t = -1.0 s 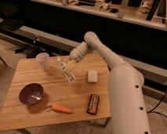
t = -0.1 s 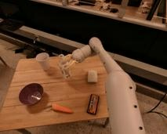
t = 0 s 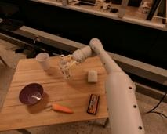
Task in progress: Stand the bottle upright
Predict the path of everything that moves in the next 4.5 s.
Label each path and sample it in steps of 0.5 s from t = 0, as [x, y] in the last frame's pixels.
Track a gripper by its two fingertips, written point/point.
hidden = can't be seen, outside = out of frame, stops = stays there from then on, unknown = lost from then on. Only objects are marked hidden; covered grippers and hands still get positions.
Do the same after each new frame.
robot's right gripper: [63, 69]/[63, 68] [64, 71]/[64, 70] [65, 72]/[65, 71] [65, 72]/[65, 71] [67, 75]/[63, 69] [70, 78]/[62, 66] stops

